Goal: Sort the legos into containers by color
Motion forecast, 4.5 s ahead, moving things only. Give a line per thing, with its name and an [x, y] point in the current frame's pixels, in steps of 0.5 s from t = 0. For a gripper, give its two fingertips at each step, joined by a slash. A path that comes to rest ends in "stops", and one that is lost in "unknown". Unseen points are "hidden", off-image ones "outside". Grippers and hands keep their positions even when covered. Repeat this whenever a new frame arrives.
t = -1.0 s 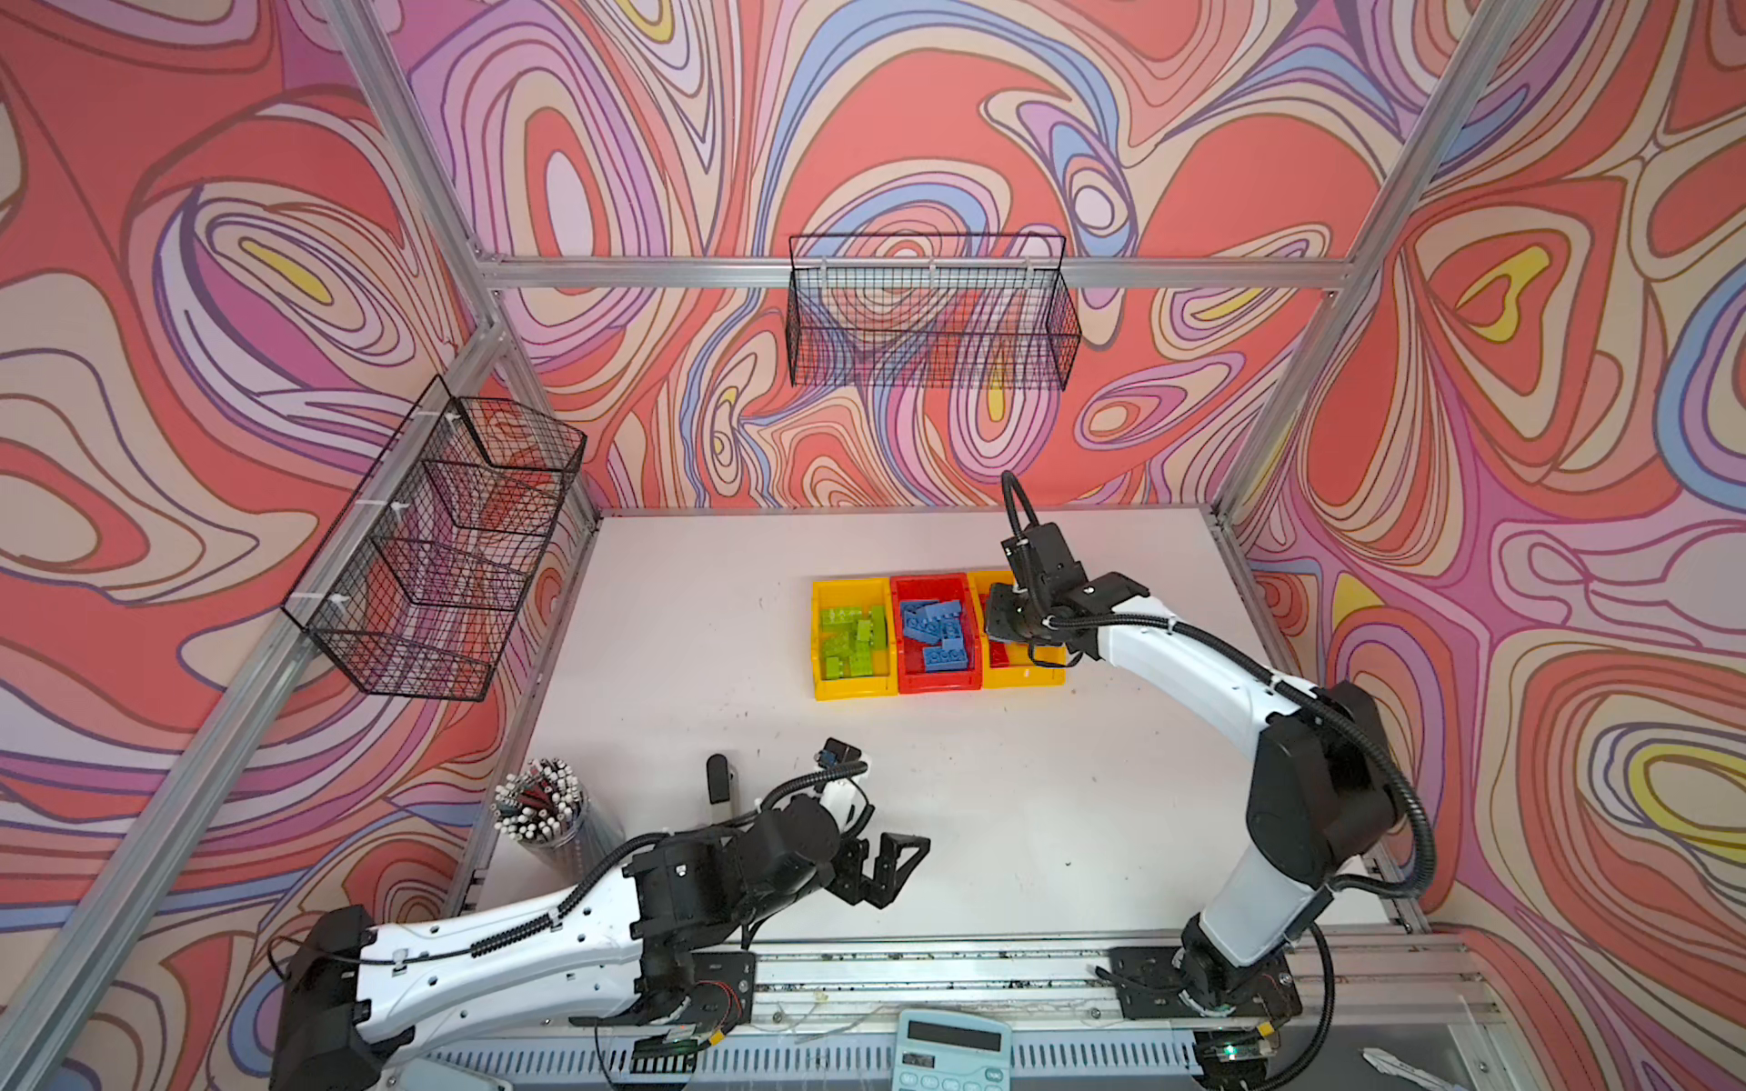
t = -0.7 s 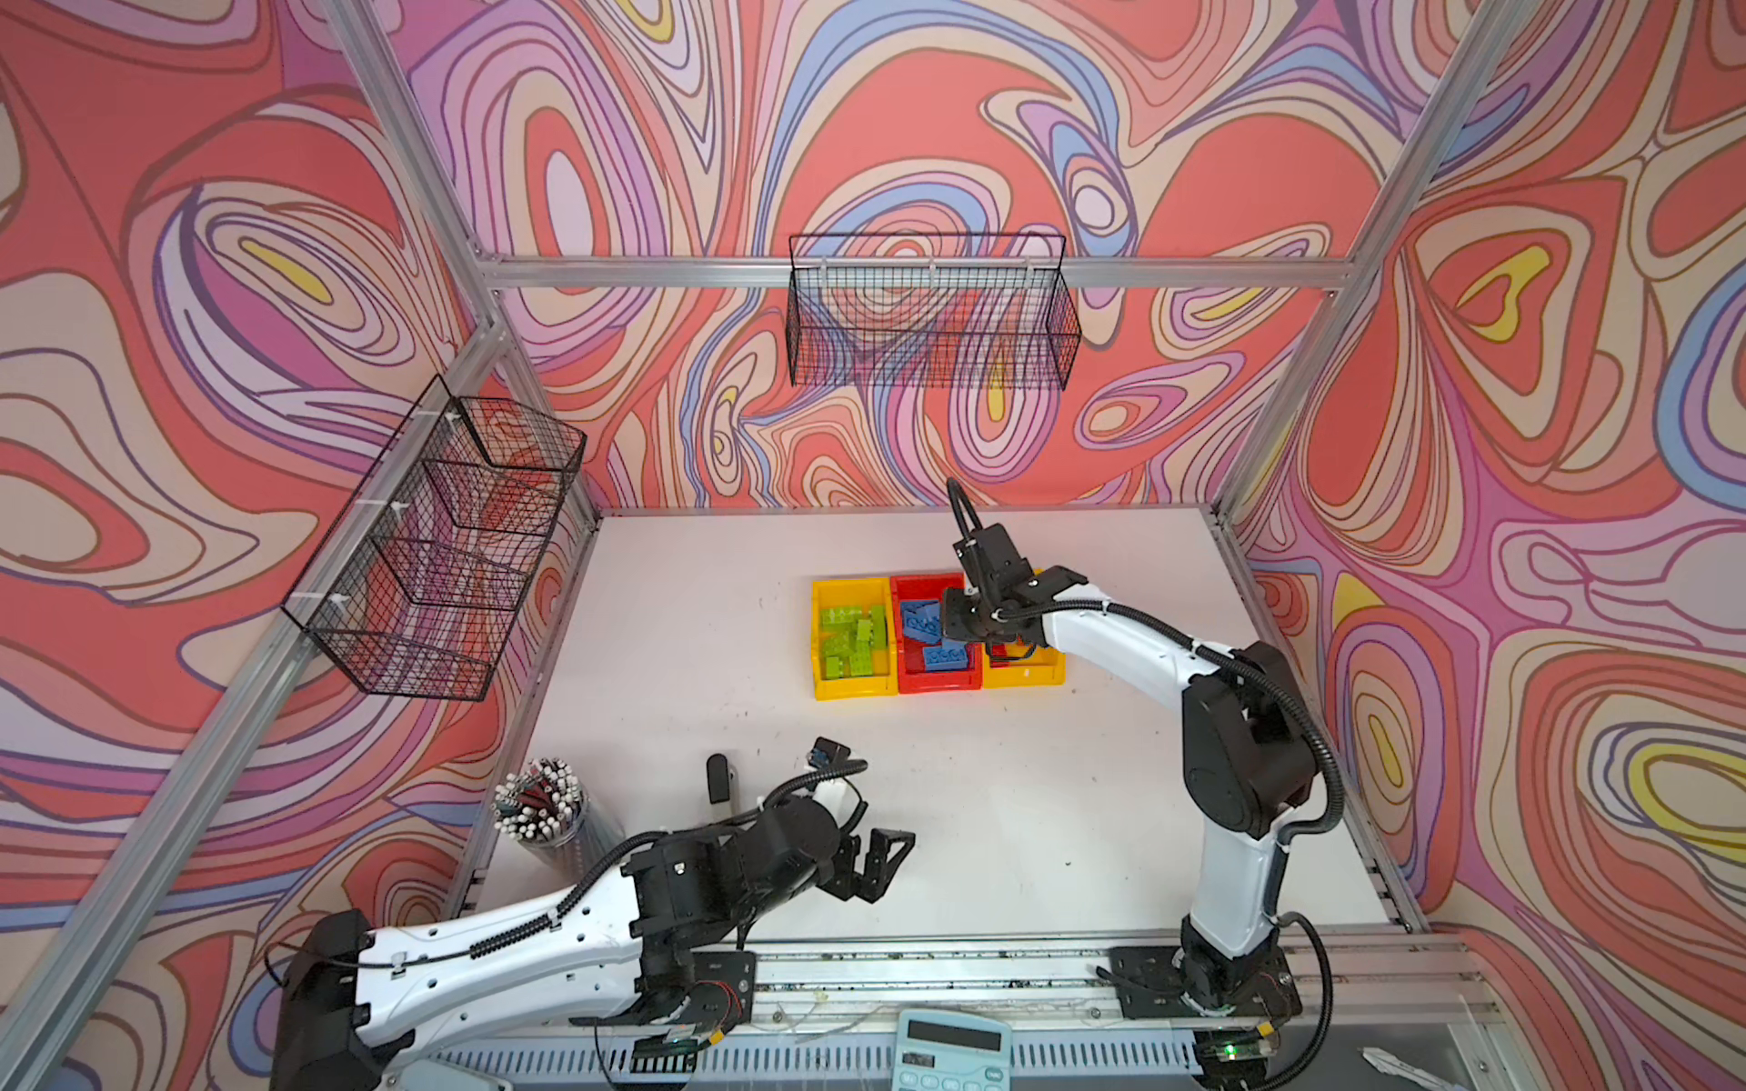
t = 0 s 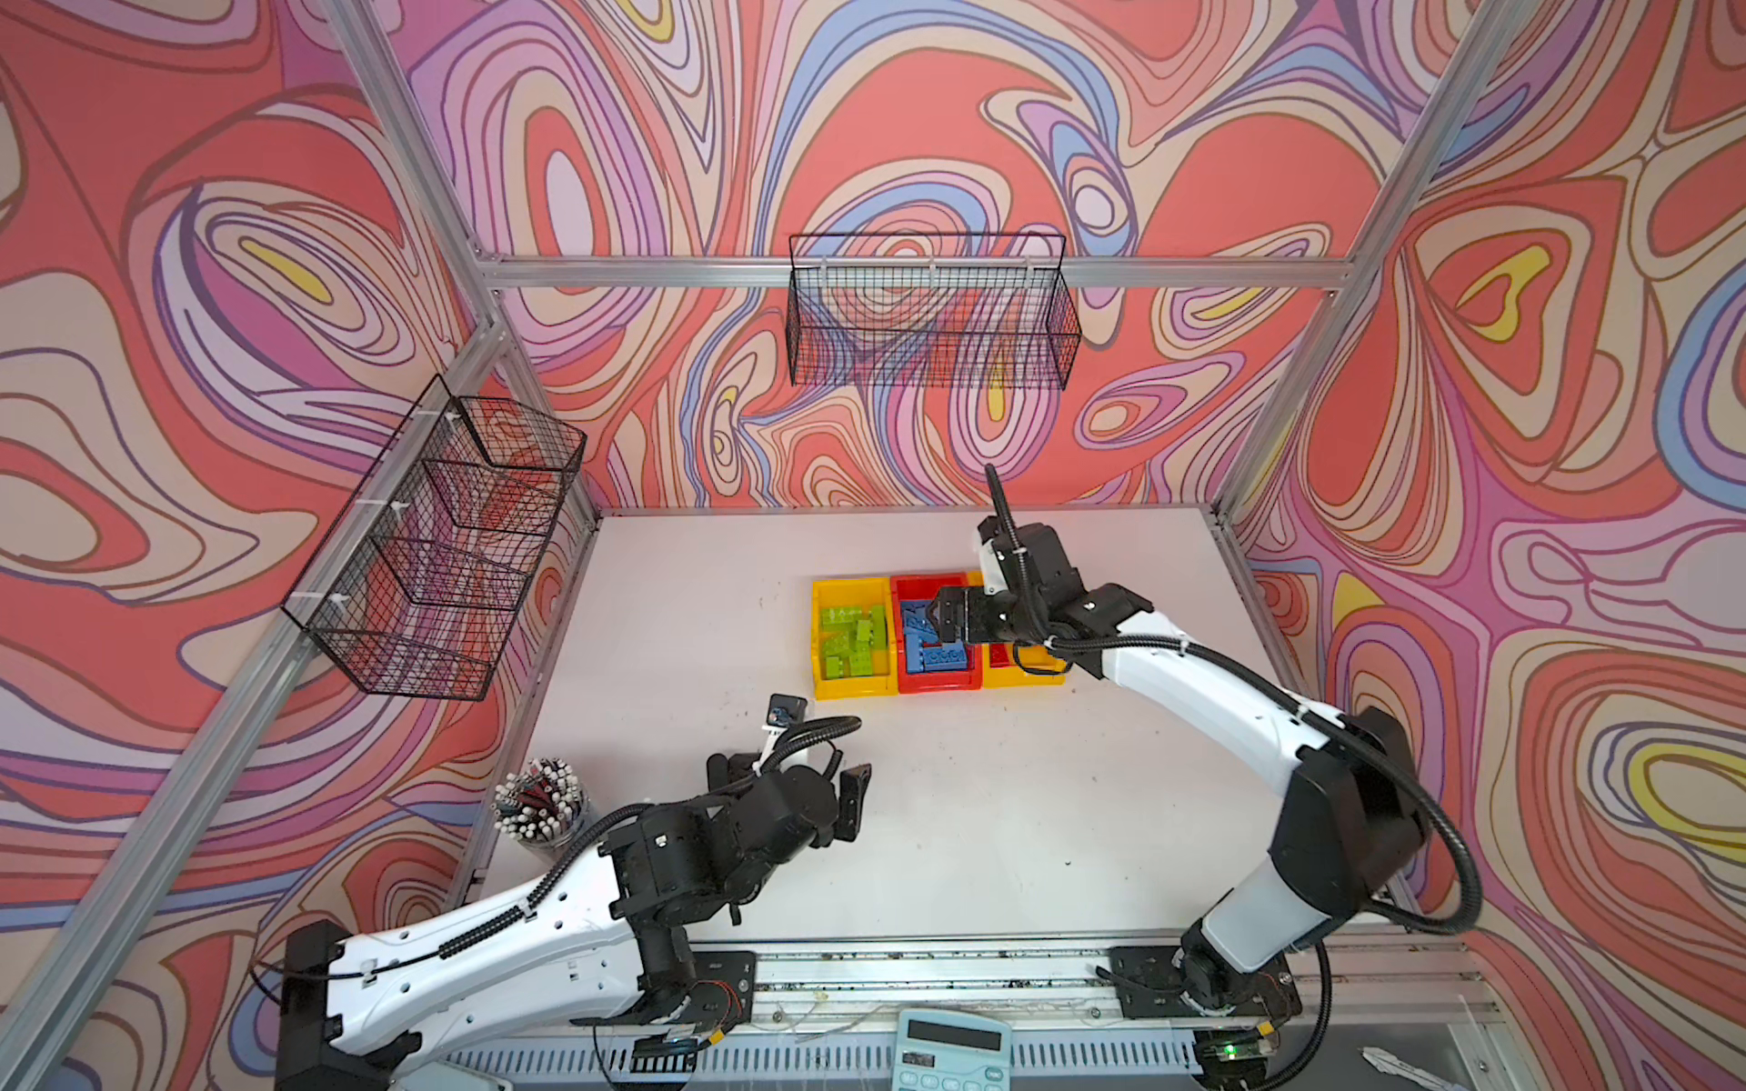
robot's left gripper: [782, 756]/[859, 770] [671, 726]/[758, 714] [645, 709]/[725, 692] [660, 678]/[732, 673] [662, 675]/[730, 671] [672, 657]/[737, 657] stops
robot's right gripper: [928, 612]/[986, 610] [1020, 649]/[1086, 646] [1086, 659]/[1158, 664] [1108, 626]/[1177, 635] [1110, 626]/[1173, 634] stops

